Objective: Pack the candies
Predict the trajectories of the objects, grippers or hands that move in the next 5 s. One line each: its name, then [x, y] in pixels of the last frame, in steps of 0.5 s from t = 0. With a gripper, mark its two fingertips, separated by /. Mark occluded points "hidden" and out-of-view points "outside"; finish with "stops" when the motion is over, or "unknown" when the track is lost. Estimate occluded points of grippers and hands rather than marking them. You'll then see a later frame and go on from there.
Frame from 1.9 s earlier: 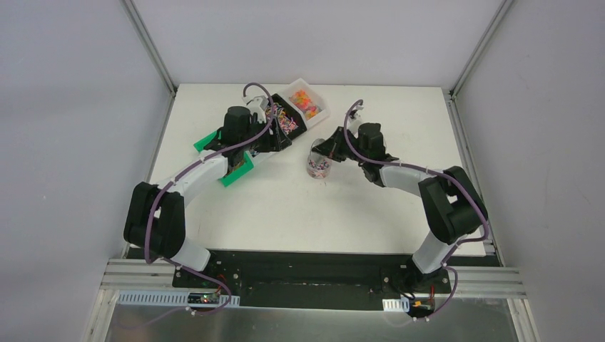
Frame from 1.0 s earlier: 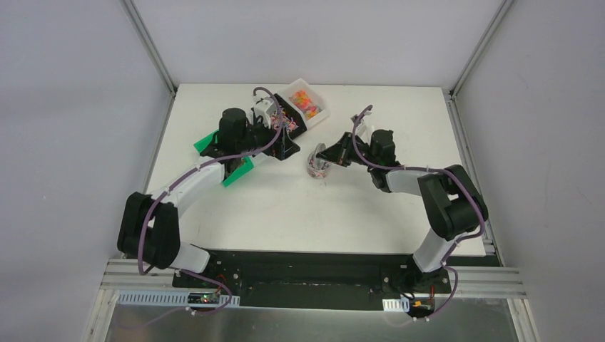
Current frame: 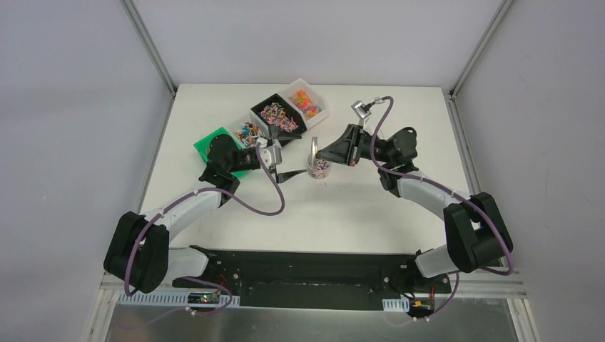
robot's left gripper: [302, 136]/[307, 168] [306, 136]/[310, 169] [309, 140]/[311, 173] [309, 140]/[311, 173] [309, 141]/[311, 172] [309, 142]/[311, 169] [304, 129]/[310, 154] [315, 136]/[322, 157] [314, 147]/[321, 167] stops
robot's right gripper: [316, 153]/[316, 153] [314, 156]/[314, 156] [312, 160]/[312, 160] [311, 160]/[311, 160] [310, 160]/[310, 160] [314, 156]/[314, 156] [327, 146]/[329, 149] [361, 136]/[375, 140] [373, 140]/[390, 145] stops

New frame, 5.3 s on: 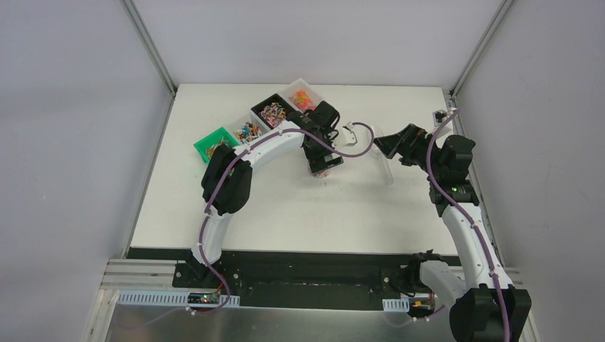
robot's left gripper: [314, 149]/[321, 172] [318, 141]/[327, 164] [300, 109]/[320, 126] [289, 132]/[307, 136] [295, 152]/[309, 153] [303, 155]/[312, 156] [307, 158]/[312, 158] [310, 172]/[315, 172] [299, 161]/[310, 160] [306, 162]/[313, 162] [308, 163]/[312, 163]
robot's right gripper: [376, 139]/[393, 143] [377, 138]/[394, 142] [376, 137]/[389, 140] [345, 152]/[352, 156] [328, 160]/[333, 163] [327, 160]/[331, 162] [328, 160]/[331, 162] [329, 156]/[333, 157] [332, 152]/[338, 154] [329, 162]/[331, 162] [330, 162]/[332, 163]

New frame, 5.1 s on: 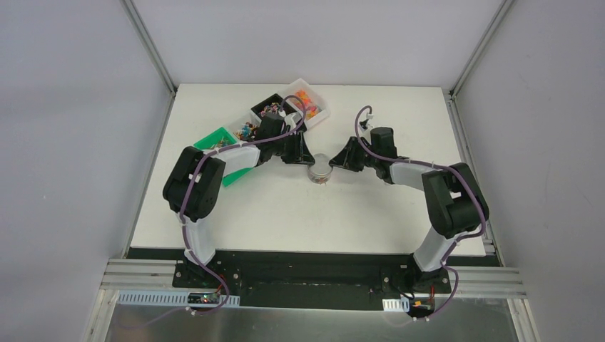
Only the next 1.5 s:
robot's left gripper: [308, 162]/[313, 162] [292, 142]/[308, 142] [249, 102]/[277, 108] [220, 131]/[249, 138]
robot's right gripper: [330, 162]/[333, 163] [336, 140]/[357, 143] [376, 133]/[405, 135] [388, 154]/[414, 154]

